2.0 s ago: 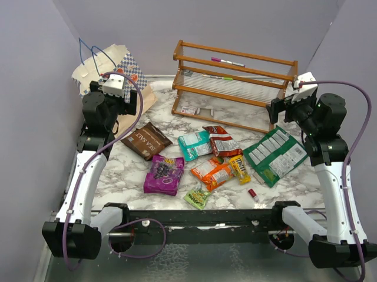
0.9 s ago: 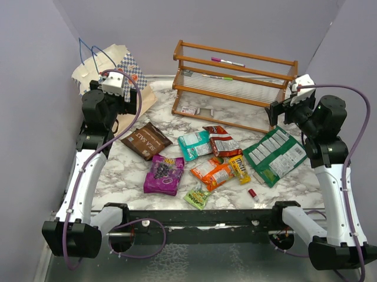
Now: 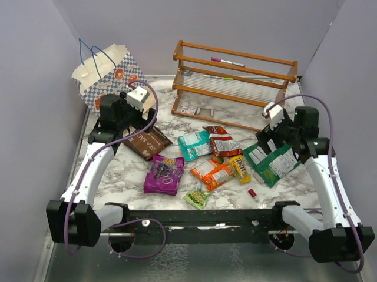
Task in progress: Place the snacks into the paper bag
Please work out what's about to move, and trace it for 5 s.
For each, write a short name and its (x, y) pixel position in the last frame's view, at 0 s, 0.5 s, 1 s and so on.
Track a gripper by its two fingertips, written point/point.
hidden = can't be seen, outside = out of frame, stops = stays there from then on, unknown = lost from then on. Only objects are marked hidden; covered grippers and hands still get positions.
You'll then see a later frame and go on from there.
large green chip bag: (275, 156) (275, 156) (275, 156) (277, 156) (277, 154) (272, 144) (258, 131) (240, 129) (233, 131) (230, 135) (214, 127)
robot's left gripper: (138, 107)/(157, 119) (147, 113)/(164, 125) (152, 115)/(168, 129) (155, 115)/(170, 130) (159, 118)/(173, 133) (172, 110)/(184, 128) (182, 106)/(192, 126) (201, 103)/(205, 126) (224, 110)/(223, 134) (231, 129)/(230, 132) (220, 119)/(220, 120)
robot's right gripper: (257, 143)/(273, 128) (258, 165)/(268, 152) (247, 164)/(255, 152) (249, 163)/(255, 155) (252, 158)/(253, 157) (264, 131)/(265, 130) (264, 119)/(265, 118) (250, 118)/(250, 117) (241, 120)/(241, 119) (238, 125)/(239, 123) (239, 127)/(245, 110)

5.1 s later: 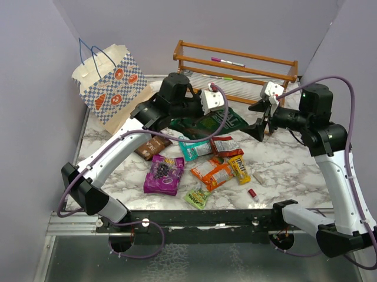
large green chip bag: (209, 123) (166, 78) (129, 42) (84, 22) (53, 20) (67, 29) (87, 44) (108, 62) (120, 76) (125, 87) hidden
blue checkered paper bag: (114, 91) (114, 91) (114, 91) (114, 91) (114, 91) (114, 91) (115, 91) (118, 93) (122, 94) (125, 95) (125, 97)
robot's left gripper: (214, 112)/(214, 113) (166, 65)/(167, 66) (119, 12)/(120, 12) outside outside (46, 4)/(47, 4) (70, 22)/(70, 22) (99, 48)/(100, 48) (110, 61)/(111, 61) (118, 75)/(118, 75) (118, 82)/(119, 82)
robot's right gripper: (240, 128)/(248, 108) (242, 128)/(252, 109) (242, 130)/(252, 111) (241, 131)/(251, 112) (239, 133)/(249, 114) (238, 133)/(248, 115) (238, 133)/(248, 115) (238, 136)/(247, 118) stops

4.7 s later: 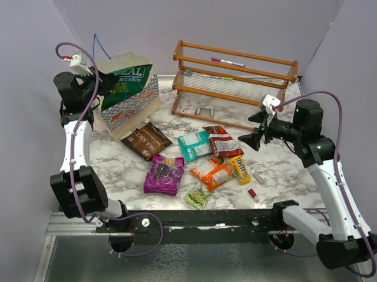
blue checkered paper bag: (126, 95) (124, 98) (122, 101) (122, 101) (122, 101) (123, 101) (119, 101) (119, 99) (123, 97) stops
robot's left gripper: (118, 76)/(118, 76) (118, 86)/(120, 86) (117, 81)/(122, 82) (98, 80)/(113, 89) (92, 90)/(107, 107) (121, 100)/(128, 113) (136, 99)/(136, 100) (141, 96)/(141, 96) (140, 105)/(141, 110) (135, 94)/(144, 108) (120, 89)/(139, 105)
robot's right gripper: (238, 137)/(248, 119) (238, 137)/(248, 119) (238, 137)/(248, 119) (238, 138)/(248, 120) (238, 137)/(248, 119) (238, 139)/(248, 121) (239, 139)/(249, 121) (240, 138)/(250, 121) (237, 138)/(247, 122) (224, 145)/(231, 129) (209, 157)/(216, 140)

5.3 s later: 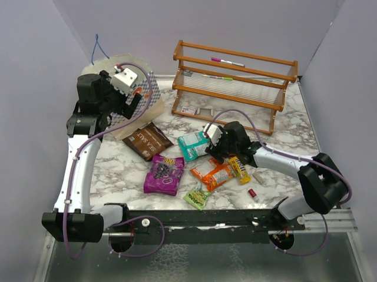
red Doritos bag: (223, 142) (223, 140) (217, 130) (209, 132) (208, 142) (208, 137) (195, 114) (174, 63) (149, 33) (123, 44) (123, 67)
robot's left gripper: (114, 88)/(136, 102) (118, 80)/(139, 94) (150, 84)/(164, 102) (181, 99)/(186, 120) (199, 123)/(199, 136) (199, 132)/(199, 133) (185, 101)/(186, 102) (158, 44)/(158, 44) (126, 13)/(127, 14) (88, 20)/(89, 20) (103, 53)/(103, 54)
robot's right gripper: (211, 154)/(218, 140) (217, 141)/(218, 140) (220, 121)/(221, 120) (216, 125)/(216, 123) (216, 133)/(216, 131) (218, 136)/(220, 127) (228, 144)/(234, 125) (231, 153)/(238, 136) stops

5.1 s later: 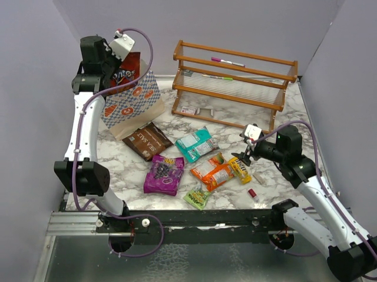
red Doritos bag: (123, 73) (126, 85) (122, 94) (119, 96) stops
robot's left gripper: (107, 62)/(108, 62) (116, 82)/(116, 83) (112, 79)/(118, 84) (93, 58)/(112, 70) (106, 62)/(130, 77) (145, 88)/(162, 107) (156, 120)/(168, 137) (159, 132)/(168, 145) (158, 140)/(164, 149) (161, 142)/(162, 144) (162, 134)/(163, 135)
robot's right gripper: (231, 153)/(239, 135) (231, 154)/(239, 136) (231, 154)/(239, 136) (231, 154)/(239, 137) (230, 155)/(240, 135) (235, 148)/(248, 130) (239, 145)/(253, 128) stops

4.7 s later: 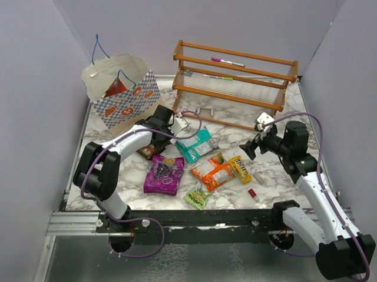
brown sea salt chip bag: (149, 140) (152, 134) (162, 116) (168, 87) (158, 52) (115, 34) (114, 57) (111, 58) (106, 53) (112, 65) (110, 63)
robot's left gripper: (161, 142)/(162, 143) (163, 127)/(164, 128) (171, 102)/(172, 103) (173, 55)/(175, 57) (154, 4)/(156, 5) outside (99, 26)/(101, 27) (96, 29)/(97, 30) (91, 24)/(93, 24) (98, 39)/(100, 40) (96, 31)/(97, 32)

